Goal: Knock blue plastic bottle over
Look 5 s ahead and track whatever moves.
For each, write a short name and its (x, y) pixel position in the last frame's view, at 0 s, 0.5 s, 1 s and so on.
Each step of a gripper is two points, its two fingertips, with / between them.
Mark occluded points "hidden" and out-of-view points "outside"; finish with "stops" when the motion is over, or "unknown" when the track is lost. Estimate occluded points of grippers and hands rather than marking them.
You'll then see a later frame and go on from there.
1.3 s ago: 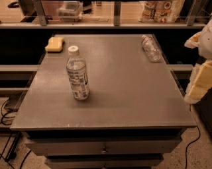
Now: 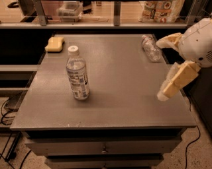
labeled plastic bottle with white cap: (78, 75) (78, 75) (78, 75) (78, 75) (78, 75) (78, 75) (78, 75) (78, 75) (75, 76) (77, 76) (82, 67)
robot gripper: (157, 44)/(160, 98) (144, 47)/(147, 100) (131, 50)/(133, 102) (116, 52)/(117, 103) (96, 54)/(95, 104) (88, 54)/(87, 103) (81, 52)/(80, 101) (75, 52)/(73, 99) (68, 55)/(64, 94) (68, 58)/(65, 83) (72, 50)/(68, 71)

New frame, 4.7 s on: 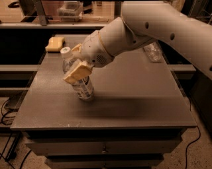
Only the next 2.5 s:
labeled plastic bottle with white cap: (78, 76) (86, 61) (96, 57) (101, 59) (100, 65) (98, 72)
robot gripper: (68, 59)/(66, 79) (75, 45)/(72, 66) (83, 41)/(83, 63) (89, 45)/(91, 68) (92, 53)/(94, 77) (95, 61)/(98, 86)

